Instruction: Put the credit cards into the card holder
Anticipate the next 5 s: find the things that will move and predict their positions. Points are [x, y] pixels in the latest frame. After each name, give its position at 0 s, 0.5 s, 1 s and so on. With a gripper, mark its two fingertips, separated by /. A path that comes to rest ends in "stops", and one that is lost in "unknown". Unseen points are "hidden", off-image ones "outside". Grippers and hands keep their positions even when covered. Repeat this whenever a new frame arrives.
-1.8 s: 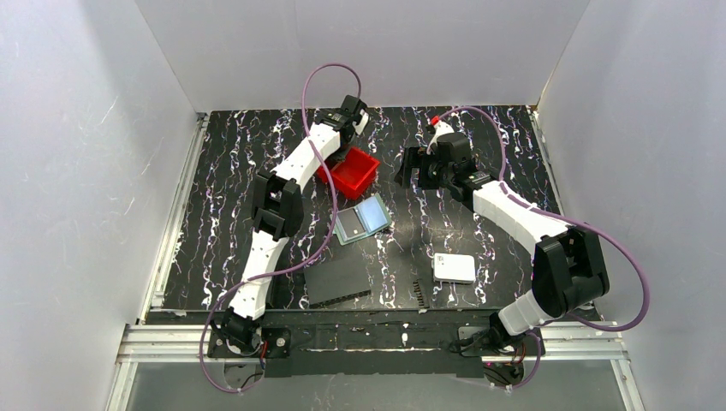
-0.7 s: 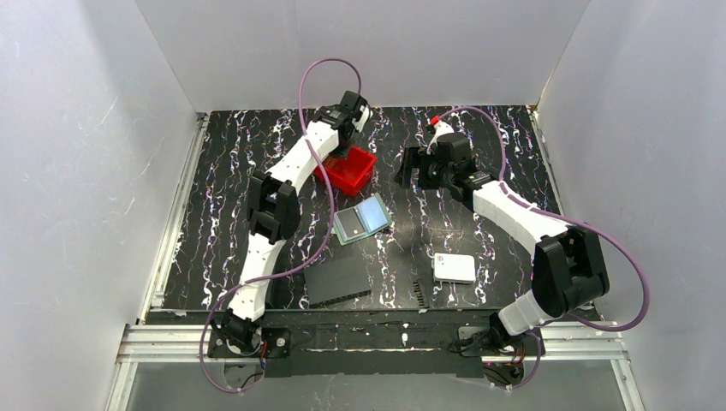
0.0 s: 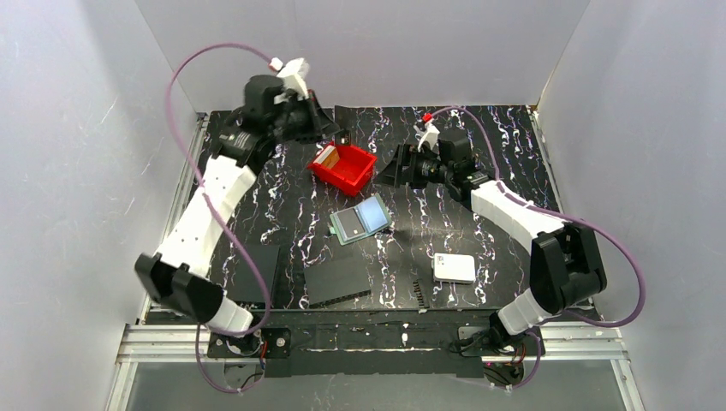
black credit card: [344, 125] [355, 138] [358, 151] [355, 173] [352, 196] [352, 208] [353, 220] stops
robot's left gripper: [337, 126]/[338, 126] [349, 137]/[349, 136] [357, 150]/[357, 149] [348, 178]/[348, 177] [348, 214]/[348, 213] [349, 225]/[349, 225] [351, 225]/[351, 225] [350, 221]/[351, 221] [351, 216]/[352, 215] [356, 217]/[356, 217] [358, 220]/[360, 218]
robot's right gripper: [375, 179]/[393, 180] [374, 146]/[371, 149] [373, 150]/[369, 154] [378, 166]/[389, 170] [379, 212]/[387, 214] [381, 213]/[388, 215] [381, 213]/[386, 215] [382, 213]/[385, 215] stops

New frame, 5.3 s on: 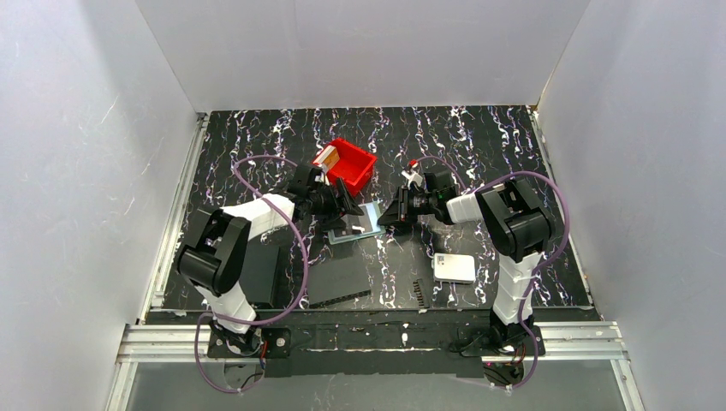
robot's left gripper: [345, 223]/[361, 212] [347, 224]/[360, 217] [354, 222]/[367, 214] stops

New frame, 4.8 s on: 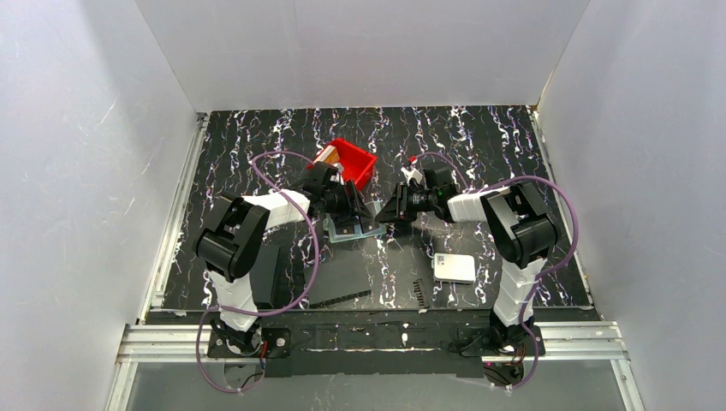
robot's left gripper: [360, 221]/[370, 215] [359, 222]/[370, 216] [354, 221]/[369, 212] [309, 200]/[326, 186] [302, 186]/[321, 173] [311, 142]/[337, 140] [306, 146]/[332, 154] [308, 143]/[332, 153] [309, 151]/[331, 161] [311, 150]/[325, 156] [311, 149]/[323, 155]
robot's right gripper: [375, 218]/[378, 219] [370, 219]/[372, 221] [370, 222]/[370, 222] [343, 218]/[350, 221] [361, 204]/[370, 206] [368, 212]/[378, 212] stops

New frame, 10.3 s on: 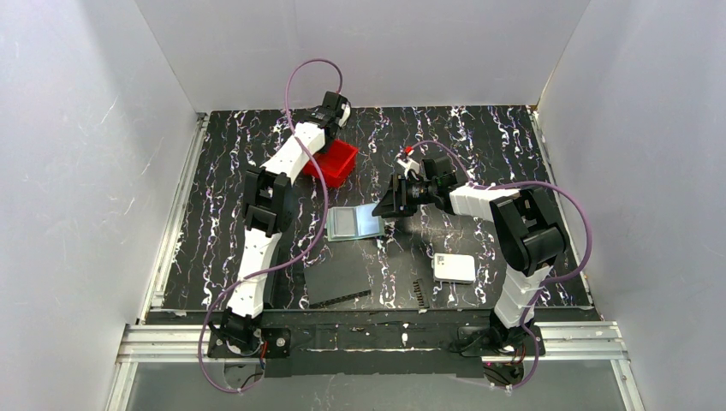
red plastic bin: [329, 162] [326, 161] [328, 159] [325, 159] [324, 160] [327, 164] [340, 172] [349, 176] stops
gold credit card: hidden [313, 152] hidden [315, 149] [314, 151] [314, 158] [324, 170] [333, 175] [334, 174] hidden hidden
robot's left gripper: [304, 142]/[313, 148] [295, 142]/[322, 148] [286, 171]/[316, 167] [280, 191]/[310, 186] [280, 192]/[310, 187] [279, 191]/[309, 187] [292, 178]/[321, 174] [313, 171]/[339, 173] [314, 172]/[338, 175] [315, 173]/[337, 178] [319, 166]/[333, 170]
robot's right gripper: [373, 212]/[381, 214] [360, 191]/[378, 197] [341, 160]/[365, 168] [336, 162]/[354, 167] [343, 165]/[351, 167] [352, 167]/[354, 168] [373, 176]/[375, 176] [381, 176]/[383, 177] stops

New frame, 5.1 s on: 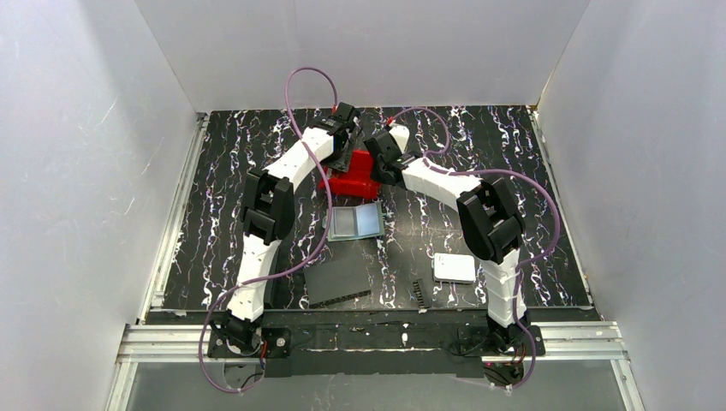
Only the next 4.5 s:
gold credit card: hidden hidden [334, 173] [334, 172] [349, 175] [360, 177] stops
robot's left gripper: [318, 166]/[334, 170] [318, 166]/[333, 170] [319, 161]/[332, 165] [325, 161]/[330, 163] [315, 157]/[319, 158] [313, 160]/[338, 165] [315, 167]/[343, 172] [318, 169]/[334, 173] stops

